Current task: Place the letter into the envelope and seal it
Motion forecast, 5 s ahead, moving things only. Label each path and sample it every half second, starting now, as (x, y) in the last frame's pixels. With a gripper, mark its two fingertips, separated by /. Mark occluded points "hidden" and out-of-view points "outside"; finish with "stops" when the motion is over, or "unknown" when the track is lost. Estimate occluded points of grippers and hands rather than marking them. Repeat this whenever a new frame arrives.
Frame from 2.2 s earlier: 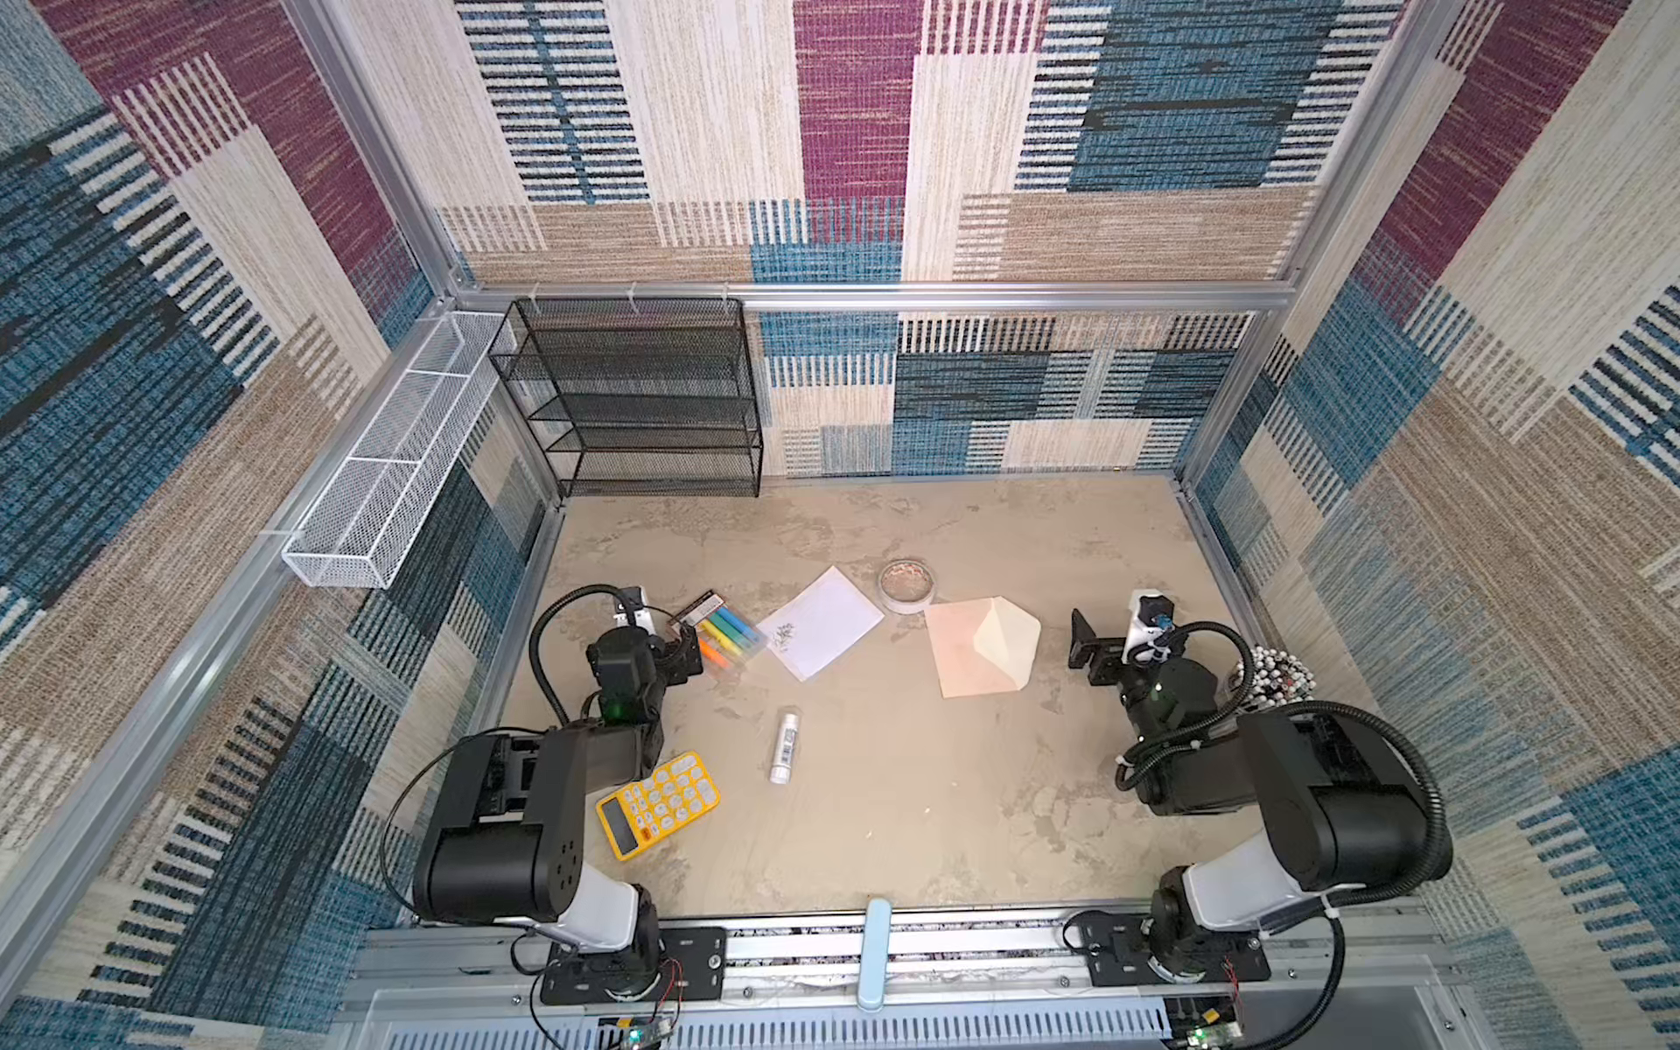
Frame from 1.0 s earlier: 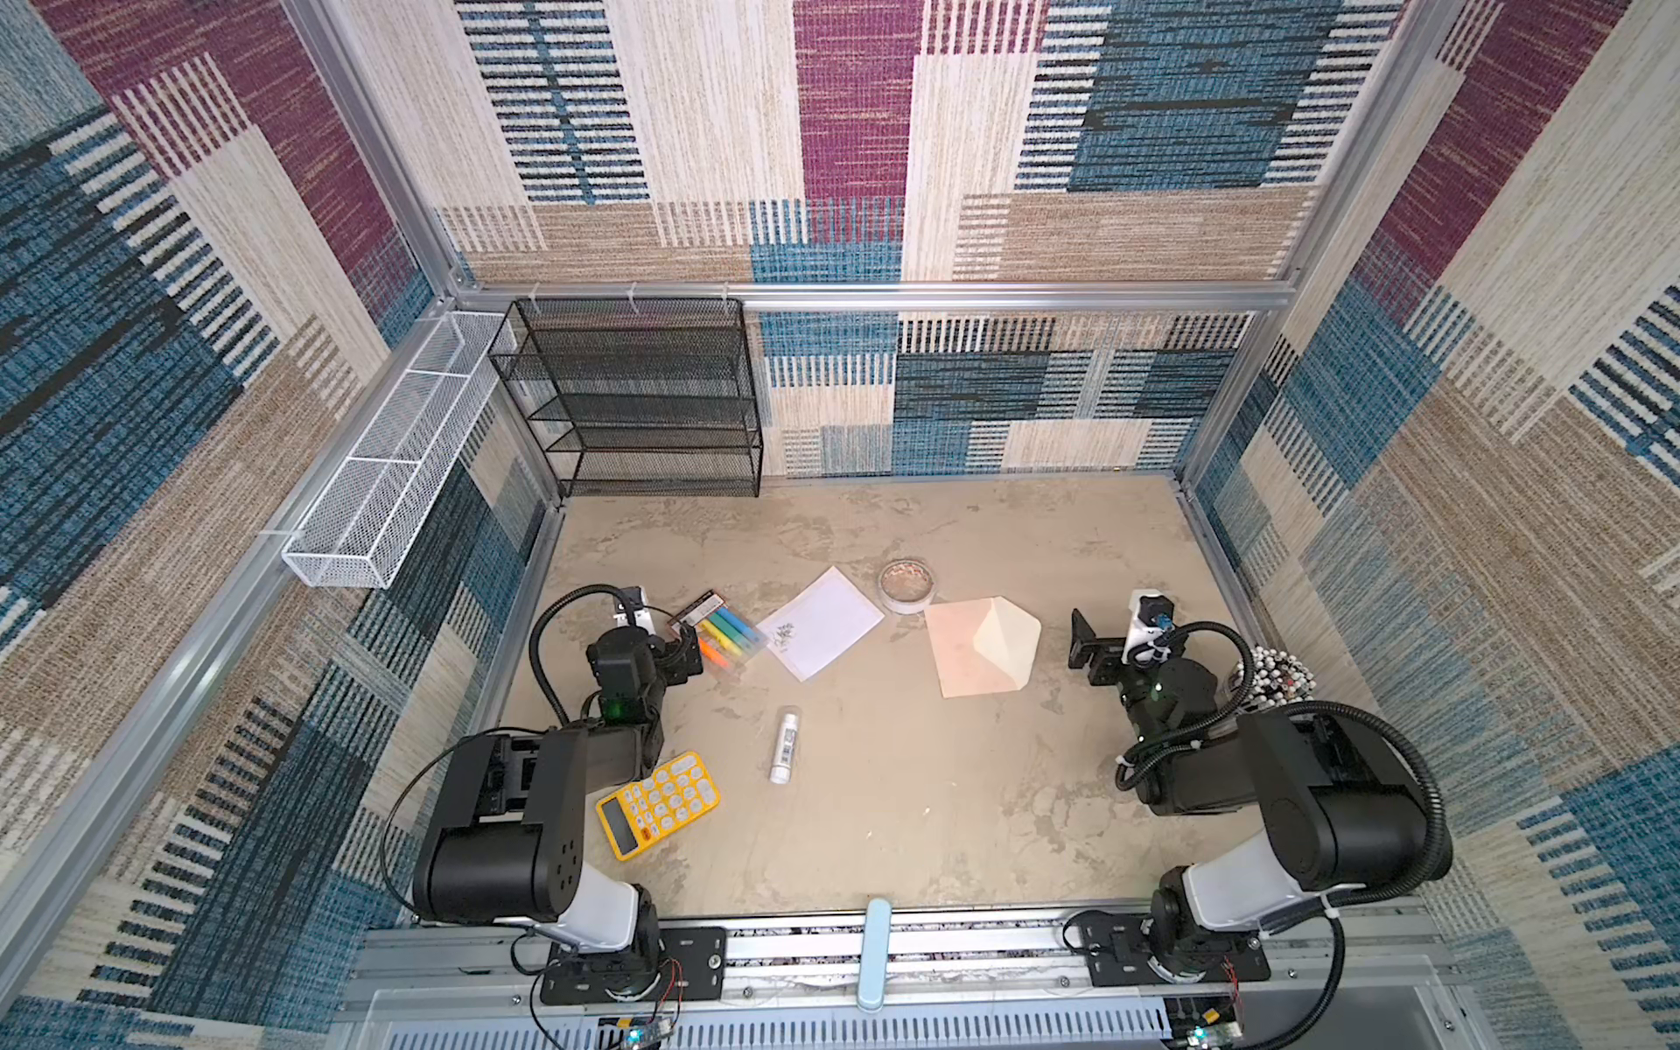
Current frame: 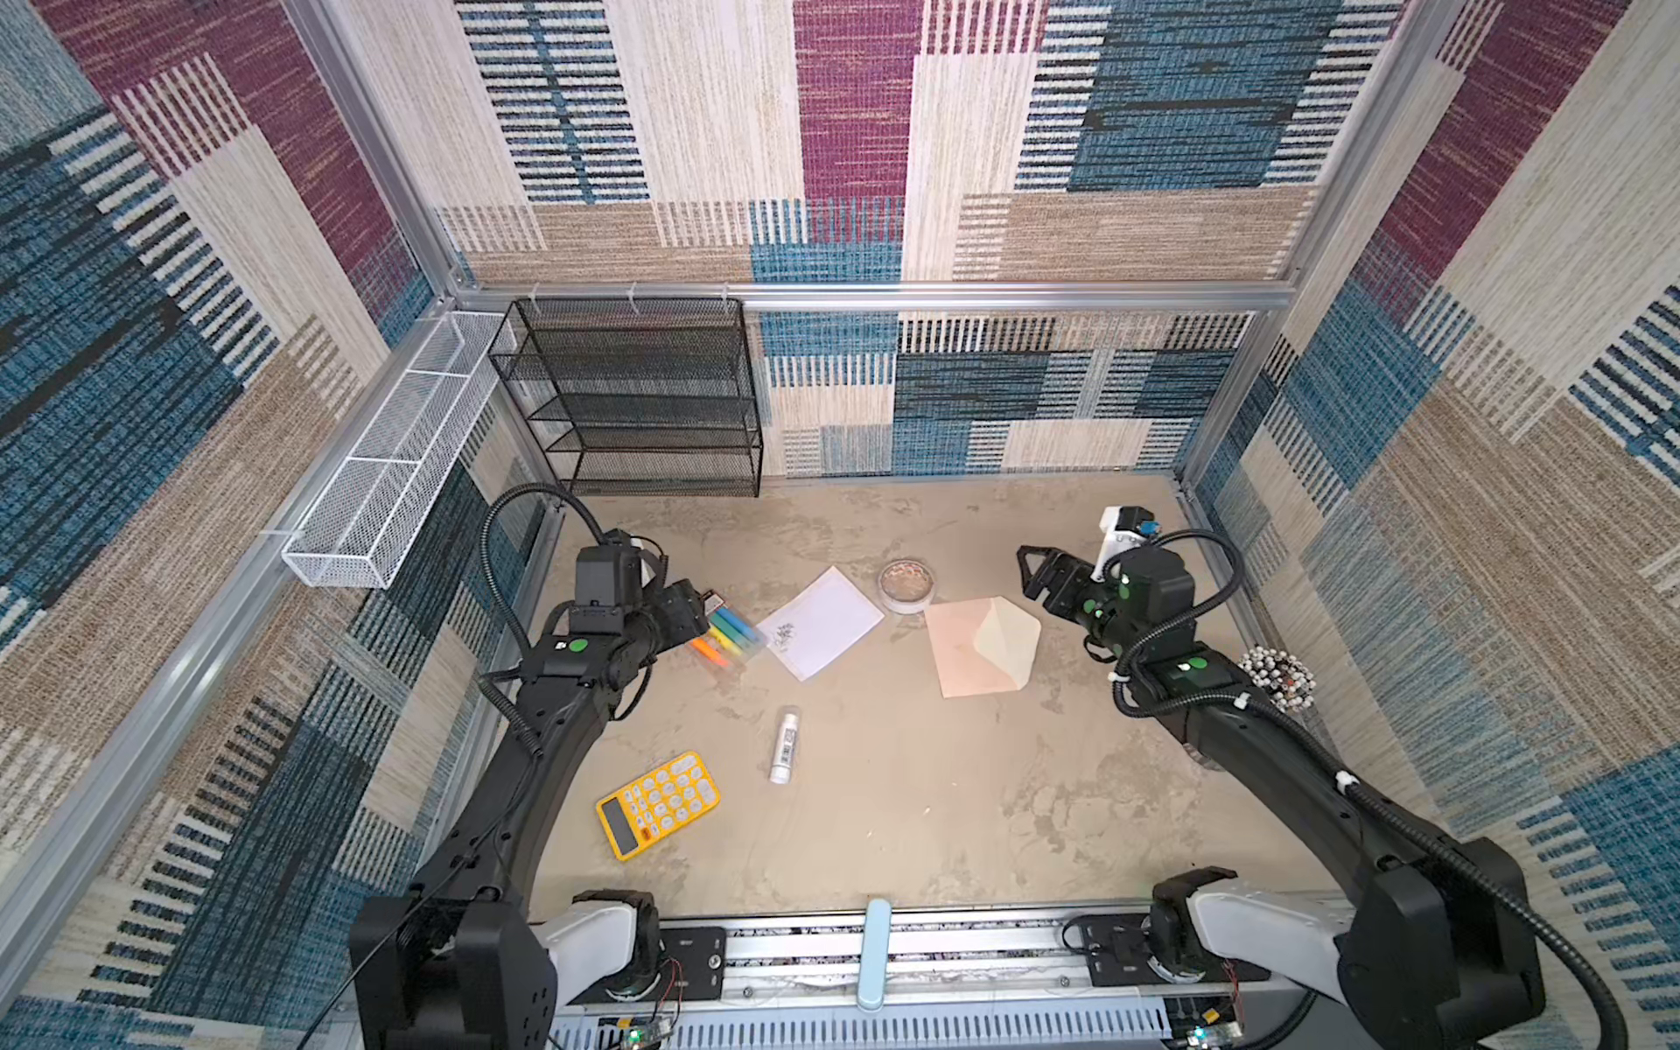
robot's left gripper: (660, 620)/(704, 601) (729, 666)/(767, 647) (764, 660)/(798, 639) (788, 644)/(818, 624) stops
robot's right gripper: (1018, 552)/(1062, 571) (897, 591)/(932, 610) (863, 593)/(893, 614) (859, 601)/(889, 623) (856, 599)/(886, 622) (855, 594)/(883, 617) (850, 591)/(879, 614) (850, 591)/(876, 613) (851, 589)/(868, 605) stops

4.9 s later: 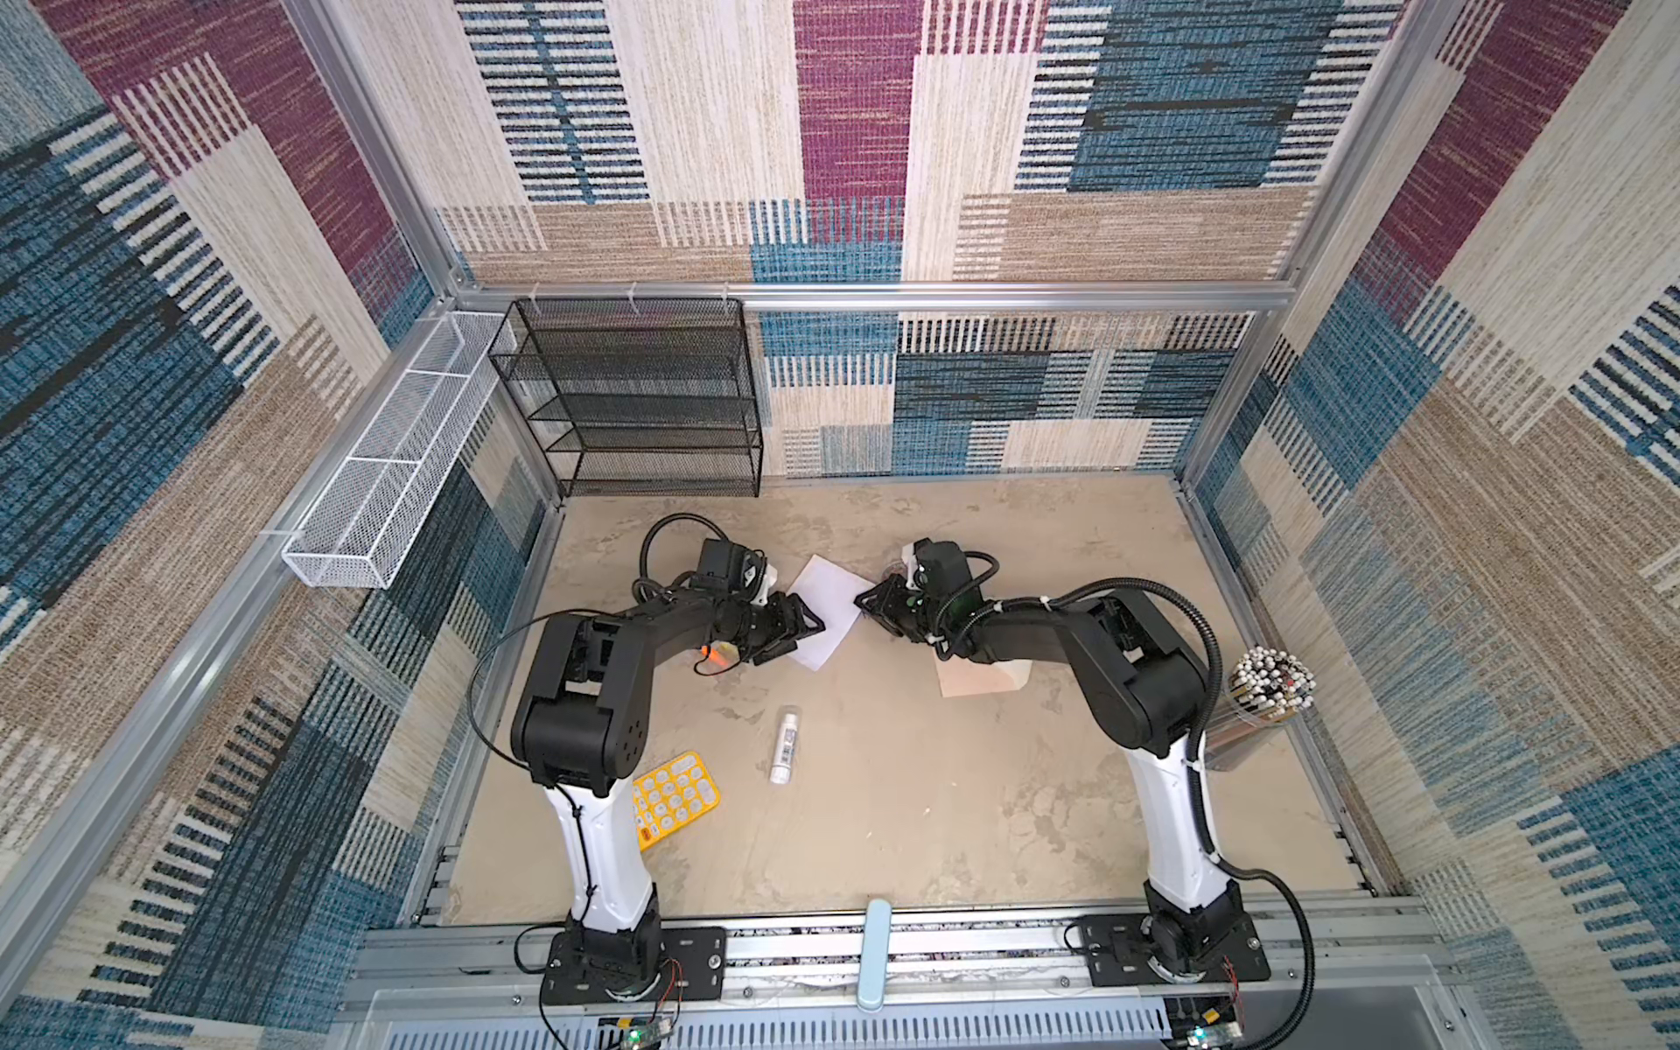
white paper letter: (816, 614) (819, 614) (848, 598) (871, 591) (868, 618) (865, 645) (861, 674) (858, 692) (858, 702) (859, 709) (848, 681)
robot's left gripper: (796, 647)/(824, 629) (797, 647)/(825, 628) (780, 641)/(814, 621) (748, 612)/(787, 601) (723, 607)/(767, 628) (745, 611)/(786, 662) (759, 613)/(798, 672) (795, 628)/(823, 683) (816, 643)/(835, 689) (826, 668)/(833, 688) (824, 666)/(825, 668)
robot's right gripper: (857, 599)/(863, 605) (861, 602)/(861, 603) (868, 581)/(869, 581) (891, 557)/(892, 558) (918, 568)/(919, 567) (917, 616)/(917, 615) (906, 659)/(906, 658) (907, 680)/(907, 679) (908, 683)/(908, 682) (910, 684)/(909, 683) (916, 699)/(923, 645)

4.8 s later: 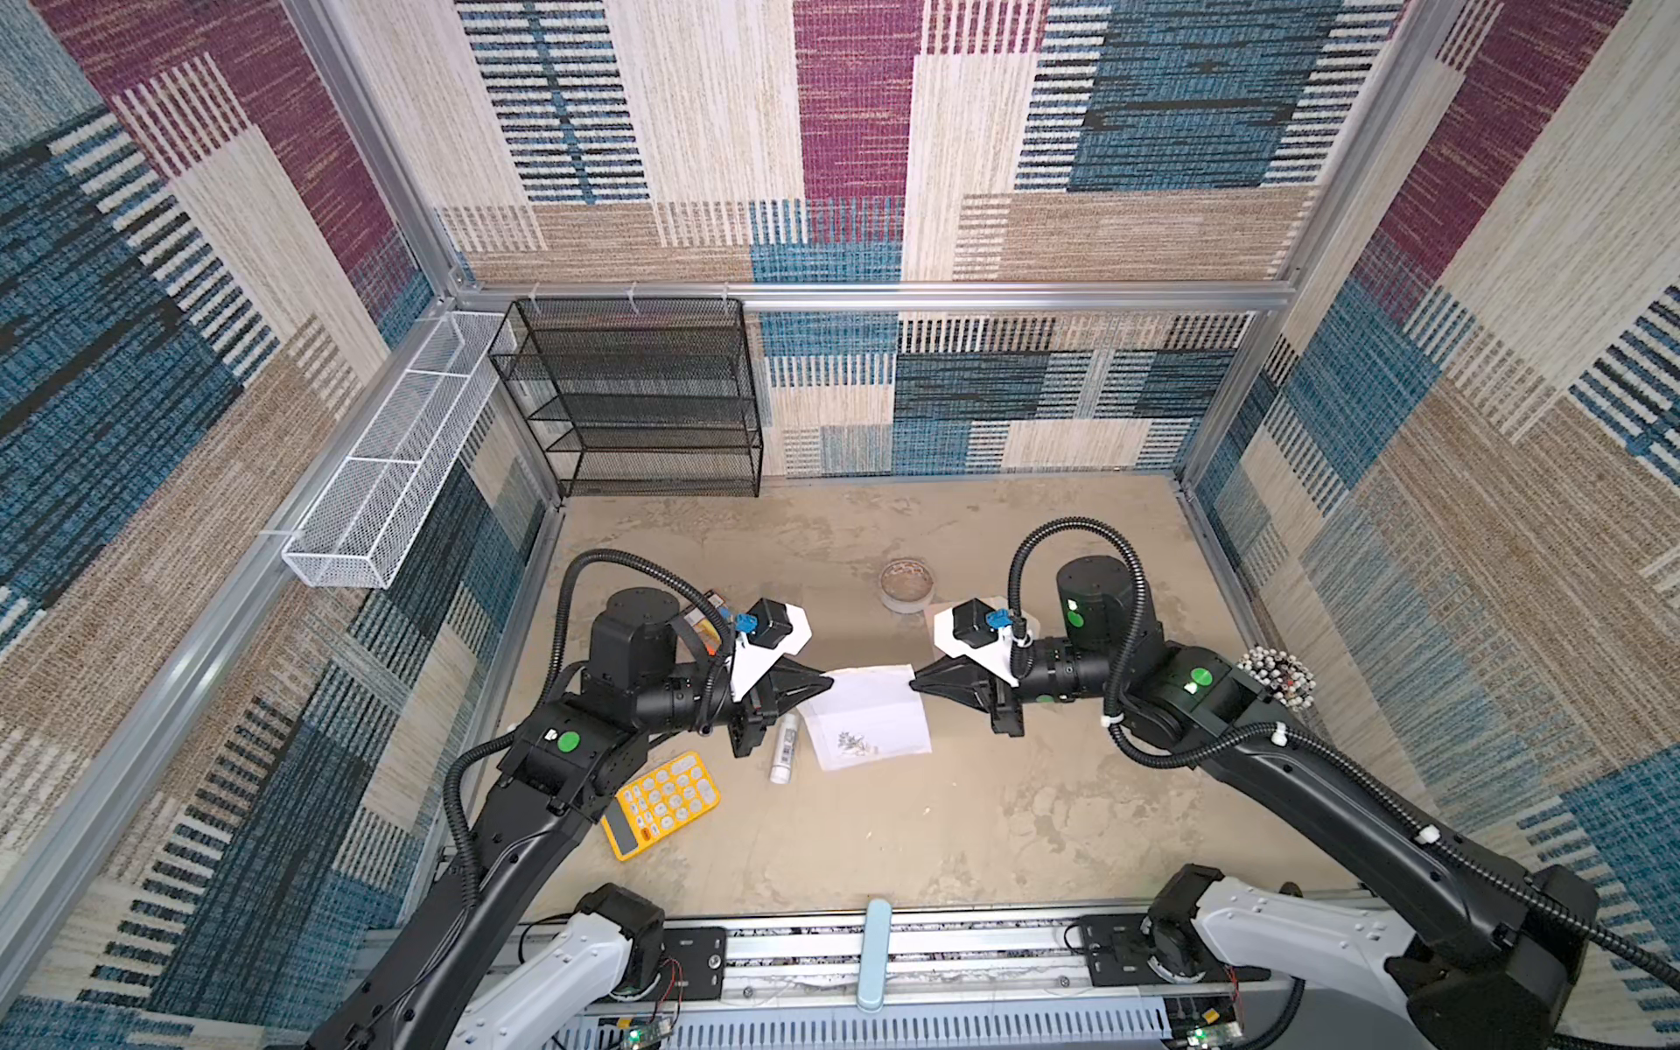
white paper letter: (861, 717) (830, 627) (827, 586) (850, 571) (869, 579) (875, 586) (874, 591) stops
robot's left gripper: (829, 680)/(830, 682) (796, 610)/(798, 611) (781, 575)/(782, 575) (800, 561)/(801, 561) (806, 570)/(807, 570) (812, 576)/(813, 576) (812, 581)/(813, 581) (814, 585)/(815, 585) (818, 592)/(819, 592) stops
robot's right gripper: (912, 686)/(912, 678) (926, 642)/(954, 591) (923, 624)/(947, 616) (899, 627)/(914, 622) (903, 611)/(913, 601) (904, 616)/(910, 602) (906, 621)/(909, 600) (900, 617)/(902, 597) (893, 606)/(894, 591) (877, 604)/(875, 592) (874, 599)/(869, 590)

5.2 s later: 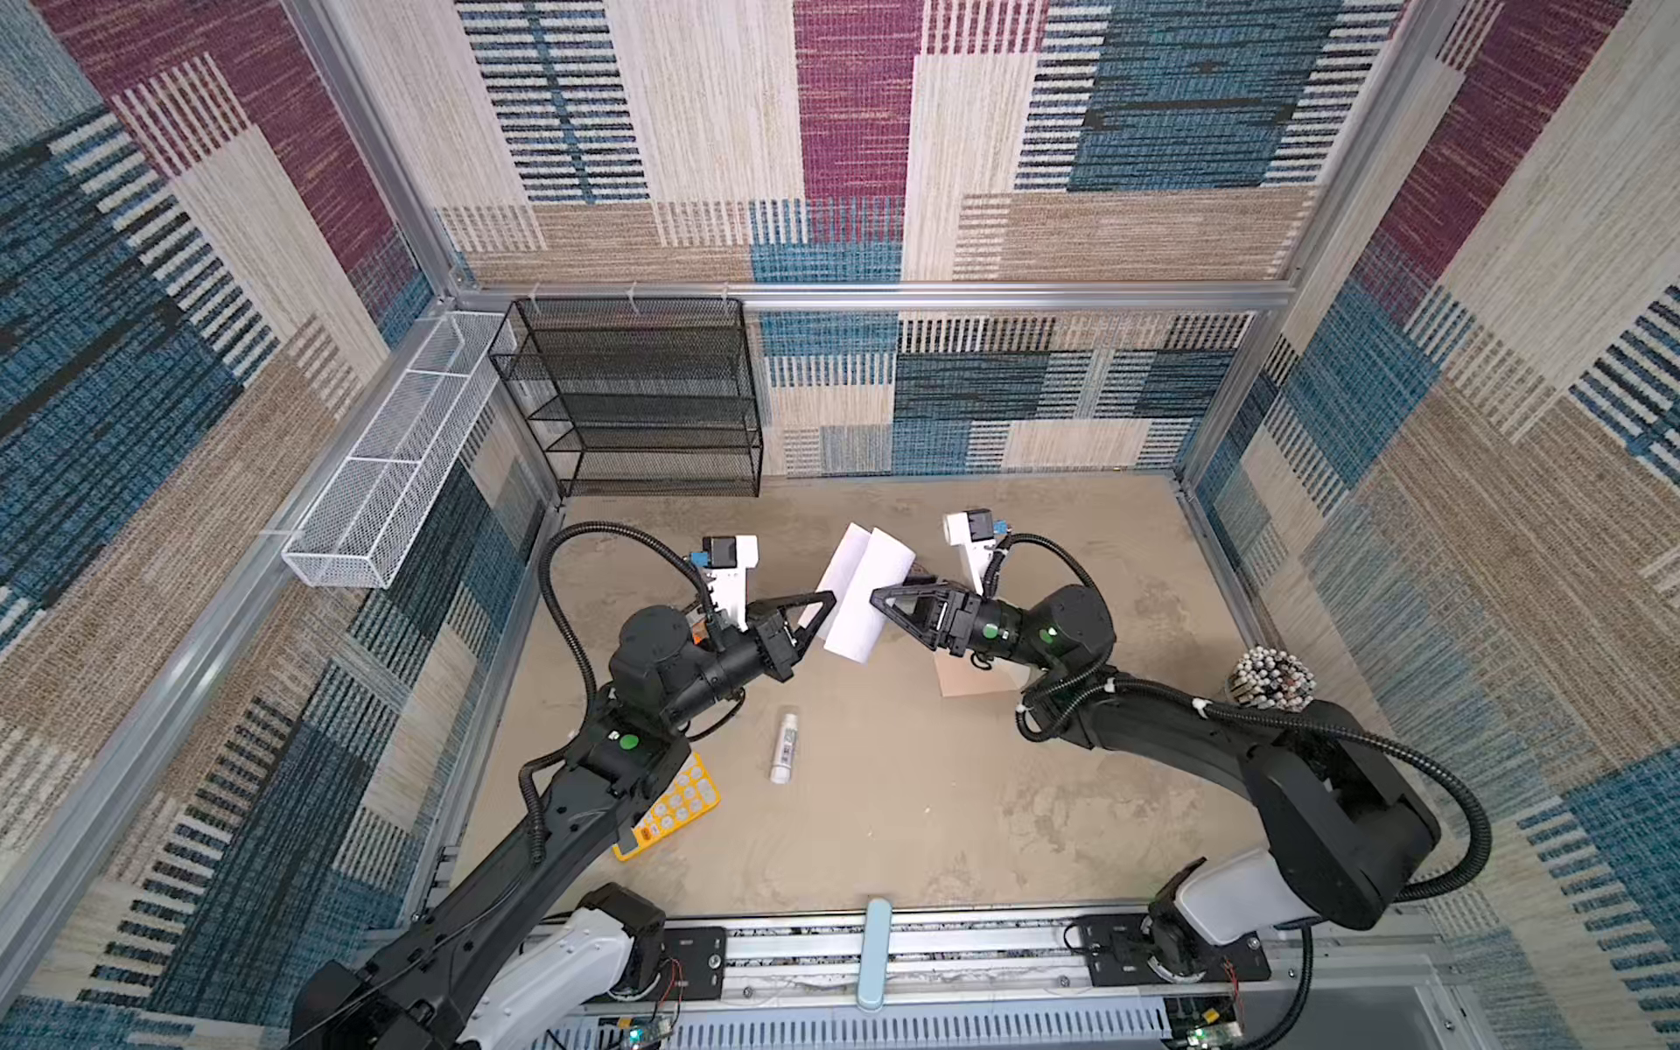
white paper letter: (864, 591) (861, 591) (861, 591) (864, 592) (866, 597) (867, 615) (869, 635) (869, 641) (866, 647) (862, 654) (858, 658)
robot's left gripper: (832, 597)/(833, 597) (831, 596)/(832, 596) (832, 597)/(833, 597) (827, 600)/(835, 602) (810, 601)/(829, 606) (787, 589)/(826, 605) (830, 605)/(861, 627) (842, 615)/(866, 634) (859, 624)/(865, 631) (850, 631)/(851, 632) (848, 630)/(848, 631)
robot's right gripper: (873, 595)/(868, 587) (871, 593)/(867, 588) (869, 592)/(867, 590) (868, 586)/(867, 585) (869, 591)/(868, 589) (868, 605)/(868, 604) (869, 630)/(869, 628) (870, 637)/(870, 635) (869, 643)/(869, 640) (886, 655)/(884, 639) (891, 641)/(887, 632)

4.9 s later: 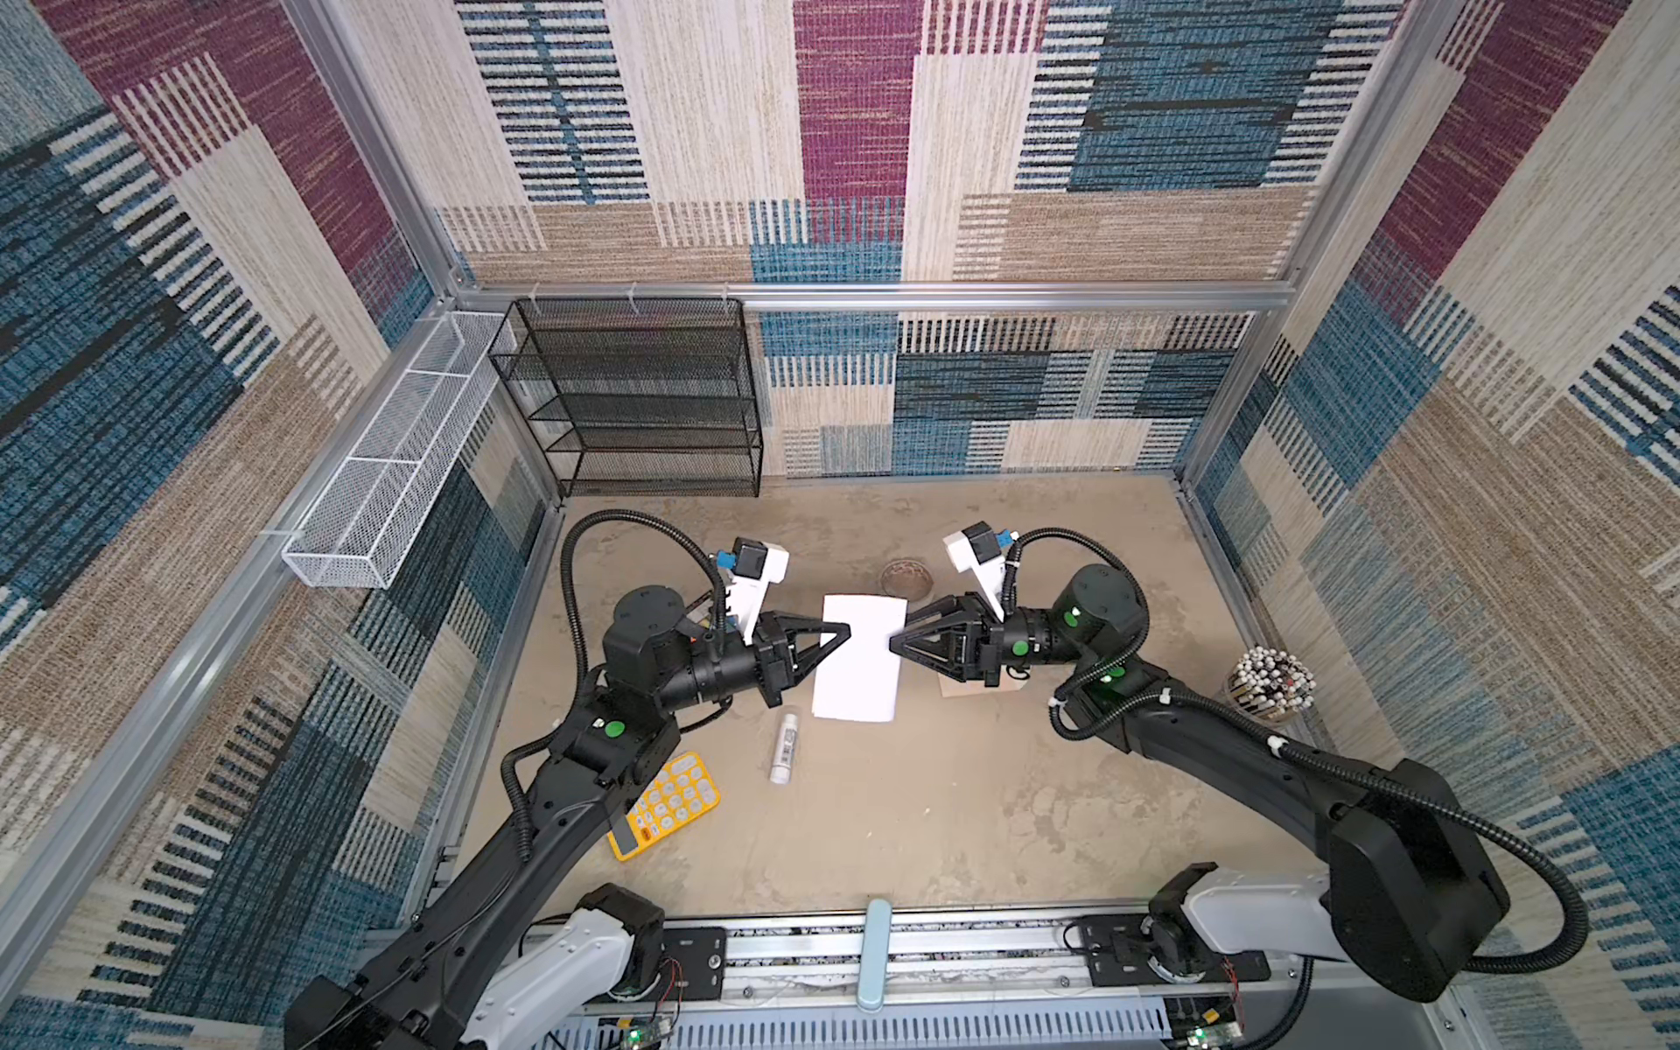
white paper letter: (858, 659) (858, 657) (854, 660) (852, 684) (851, 712) (850, 740) stops
robot's left gripper: (848, 630)/(848, 630) (847, 629)/(848, 630) (807, 619)/(836, 658) (799, 653)/(826, 706) (829, 667)/(849, 718) (857, 694)/(868, 724) (866, 705)/(868, 710) (862, 703)/(863, 704) stops
robot's right gripper: (891, 643)/(887, 632) (889, 627)/(889, 627) (878, 620)/(878, 620) (875, 673)/(875, 672) (864, 703)/(864, 702) (861, 713)/(861, 712) (863, 717)/(863, 715) stops

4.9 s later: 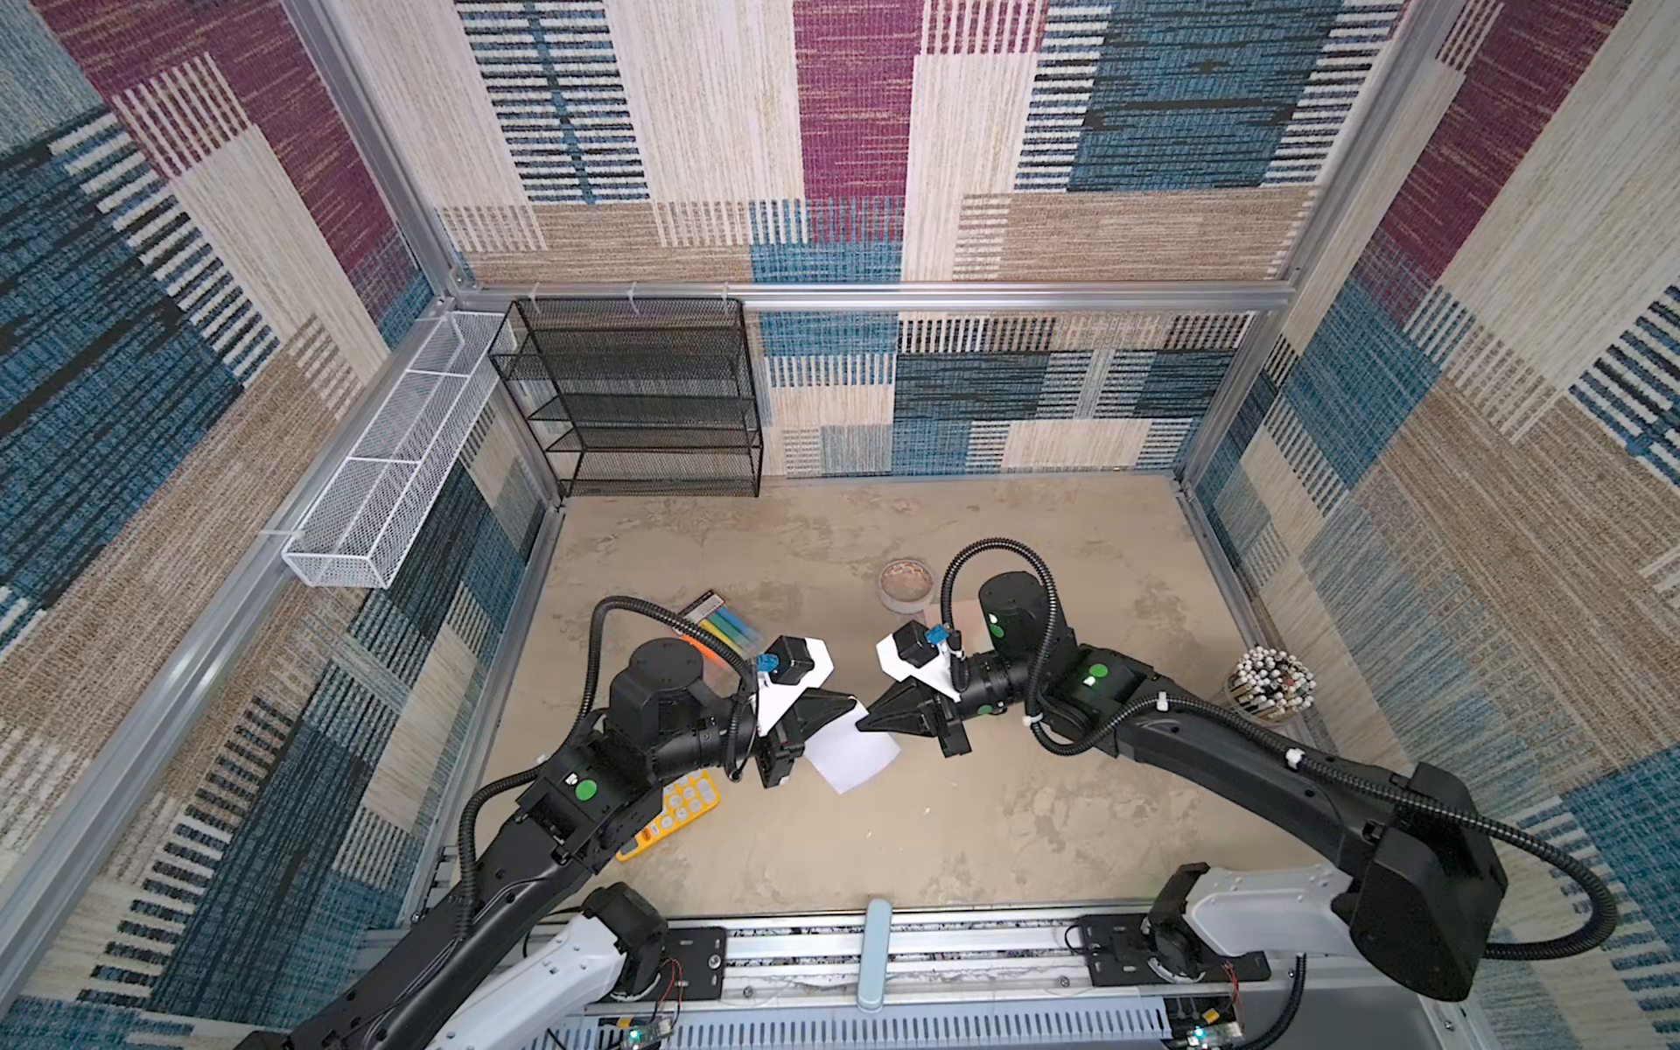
white paper letter: (848, 748) (845, 751) (838, 738) (835, 731) (835, 727) (825, 711) (808, 690) (792, 667) (794, 648) (809, 637) (809, 647)
robot's left gripper: (852, 700)/(853, 702) (849, 701)/(849, 703) (843, 697)/(844, 698) (838, 689)/(838, 690) (832, 686)/(833, 687) (830, 676)/(831, 678) (826, 673)/(827, 675) (788, 624)/(789, 624) (776, 604)/(777, 603) (774, 600)/(774, 599) (772, 623)/(774, 621)
robot's right gripper: (858, 724)/(858, 723) (862, 735)/(859, 724) (865, 743)/(863, 732) (875, 750)/(872, 737) (888, 744)/(885, 724) (892, 754)/(888, 724) (890, 729)/(892, 691) (898, 678)/(915, 645) (923, 665)/(944, 637) (936, 666)/(958, 638) (943, 667)/(967, 638)

